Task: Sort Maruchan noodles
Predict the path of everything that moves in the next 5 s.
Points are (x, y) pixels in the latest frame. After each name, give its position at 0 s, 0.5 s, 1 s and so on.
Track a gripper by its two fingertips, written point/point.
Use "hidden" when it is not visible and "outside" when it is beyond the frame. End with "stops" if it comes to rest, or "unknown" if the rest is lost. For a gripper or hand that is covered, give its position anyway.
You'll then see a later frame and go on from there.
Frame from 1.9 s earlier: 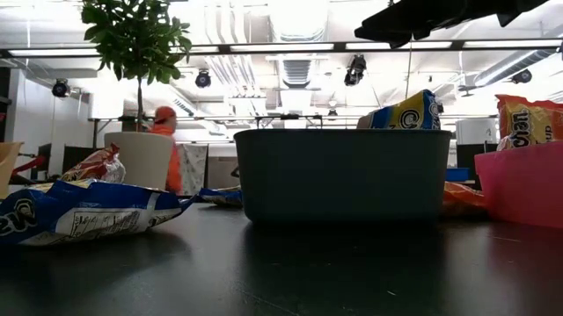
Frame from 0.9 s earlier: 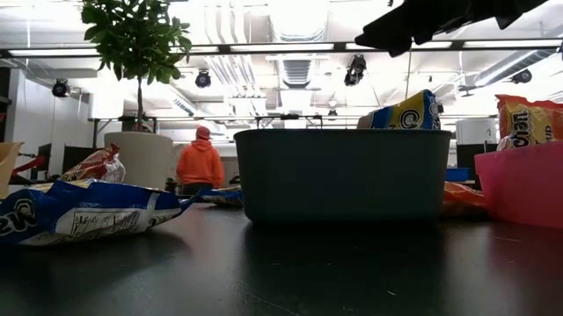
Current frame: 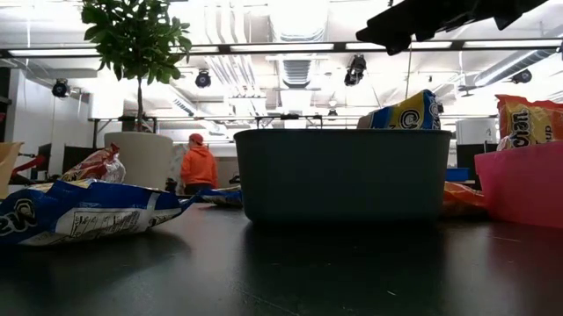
beige plastic bin: (5, 169) (6, 169) (11, 173) (16, 175) stops
left gripper: outside outside outside outside outside outside outside (180, 90)/(182, 87) (215, 31)/(215, 26) (210, 57)/(210, 54) (211, 52)/(211, 48)
right gripper: (355, 35)/(367, 22) (356, 37)/(368, 23) (356, 37)/(368, 23) (356, 37)/(368, 23) (356, 37)/(368, 23) (356, 37)/(368, 23) (356, 39)/(368, 24) (350, 51)/(359, 34) (300, 90)/(296, 79) (254, 140)/(251, 129) (239, 165)/(221, 160)

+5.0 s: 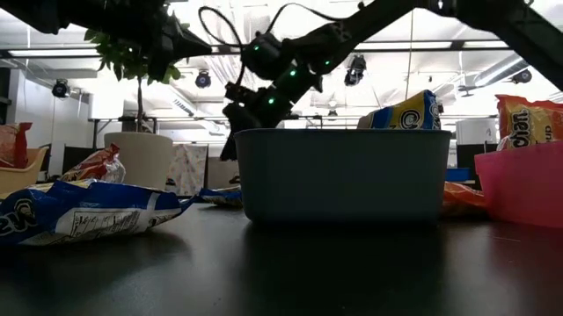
grey plastic bin: (343, 176) (343, 176) (343, 176) (343, 176) (343, 176) (347, 176) (364, 169) stops
blue and yellow ramen packet: (403, 128) (403, 128) (403, 128) (403, 128) (403, 128) (408, 129) (456, 137) stops
left gripper: (211, 52)/(211, 48) (211, 52)/(211, 48) (211, 52)/(211, 49) (215, 54)/(215, 50) (223, 54)/(222, 51) (224, 56)/(223, 53) (223, 61)/(223, 58) (230, 97)/(231, 94) (216, 157)/(220, 154) (218, 179)/(222, 175) (219, 198)/(224, 194)
right gripper: (239, 165)/(221, 160) (251, 184)/(228, 176) (254, 194)/(231, 185) (250, 195)/(231, 188) (245, 190)/(230, 183) (253, 193)/(231, 185) (268, 177)/(251, 172) (279, 164)/(263, 160) (281, 175)/(264, 171) (278, 177)/(260, 172) (268, 179)/(250, 172)

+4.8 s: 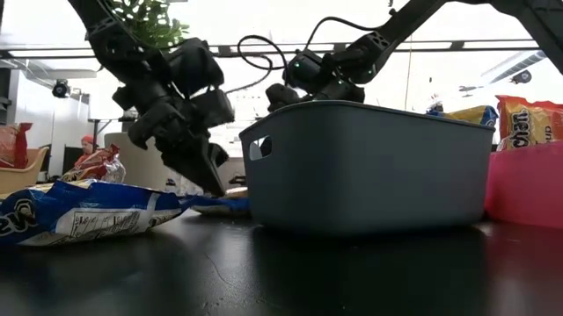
blue ramen packet: (232, 203) (232, 202) (231, 200) (231, 198) (232, 196) (252, 162) (285, 106) (337, 67) (386, 79) (394, 95) (393, 104)
left gripper: (220, 196)/(224, 192) (219, 201)/(223, 197) (218, 204)/(223, 200) (217, 204)/(223, 200) (219, 198)/(225, 194) (220, 150)/(224, 146) (218, 75)/(220, 71) (230, 66)/(231, 62) (236, 79)/(237, 74) (236, 83)/(238, 78) (235, 85)/(237, 81)
right gripper: (274, 174)/(257, 169) (258, 187)/(240, 177) (245, 195)/(230, 178) (241, 192)/(232, 176) (239, 189)/(233, 179) (256, 151)/(256, 145) (284, 90)/(294, 86) (328, 56)/(341, 55) (365, 74)/(380, 72) (371, 95)/(385, 92) (368, 108)/(382, 106)

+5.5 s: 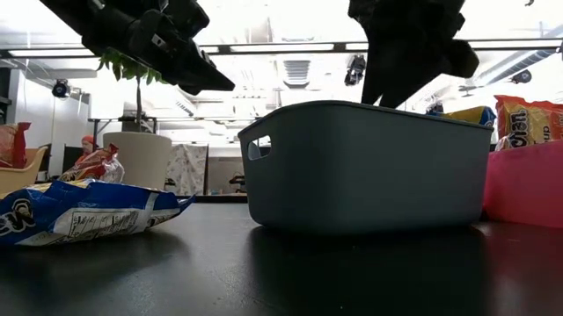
left gripper: (232, 90)/(235, 85) (238, 108)/(241, 103) (244, 121)/(247, 115) (252, 109)/(255, 104) (260, 97)/(263, 92) (272, 77)/(274, 72) (297, 87)/(298, 82) (318, 134)/(321, 129) (310, 160)/(313, 156) (302, 182)/(307, 177) (299, 187)/(304, 183)
right gripper: (363, 111)/(379, 111) (361, 113)/(372, 112) (357, 116)/(363, 114) (346, 125)/(346, 122) (335, 134)/(329, 130) (341, 140)/(332, 135) (347, 143)/(336, 137) (358, 158)/(344, 152) (372, 178)/(353, 172) (376, 187)/(355, 181) (364, 201)/(343, 194)

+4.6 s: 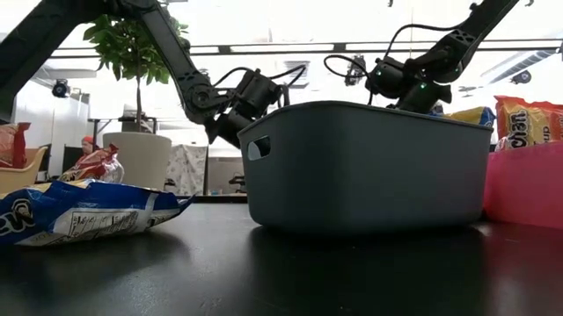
orange ramen packet: hidden hidden hidden hidden (332, 71) (338, 56) (341, 41) (334, 38) (331, 44) (330, 55) (330, 65)
left gripper: (301, 186)/(305, 182) (299, 188)/(304, 183) (299, 188)/(304, 183) (310, 152)/(313, 147) (278, 77)/(280, 72) (271, 35)/(271, 27) (289, 27)/(286, 21) (322, 34)/(312, 53) (330, 50)/(320, 54) (329, 65)/(320, 67) (328, 76)/(320, 77)
right gripper: (376, 189)/(355, 183) (361, 204)/(340, 197) (354, 204)/(343, 197) (347, 193)/(341, 188) (331, 93)/(334, 90) (334, 36)/(341, 36) (340, 18)/(347, 20) (333, 16)/(340, 18) (332, 22)/(340, 24) (337, 30)/(346, 32) (341, 38)/(349, 39)

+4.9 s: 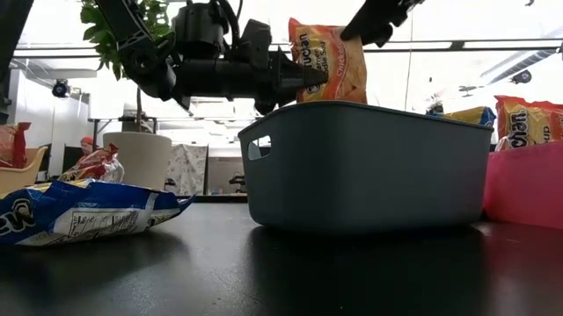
orange ramen packet: (330, 65) (332, 65) (334, 64) (361, 49) (427, 37) (515, 11) (537, 54) (551, 84) (549, 76) (548, 77) (547, 120)
left gripper: (328, 77)/(320, 78) (328, 72)/(320, 74) (329, 66)/(320, 69) (322, 46)/(319, 60) (317, 33)/(317, 53) (316, 32)/(317, 53) (317, 18)/(319, 42) (318, 7)/(321, 35) stops
right gripper: (341, 37)/(350, 39) (339, 42)/(343, 39) (338, 47)/(335, 38) (362, 31)/(357, 21) (423, 8)/(418, 4) outside outside (549, 31)/(542, 24) (547, 32)/(537, 26) outside (536, 69)/(520, 64)

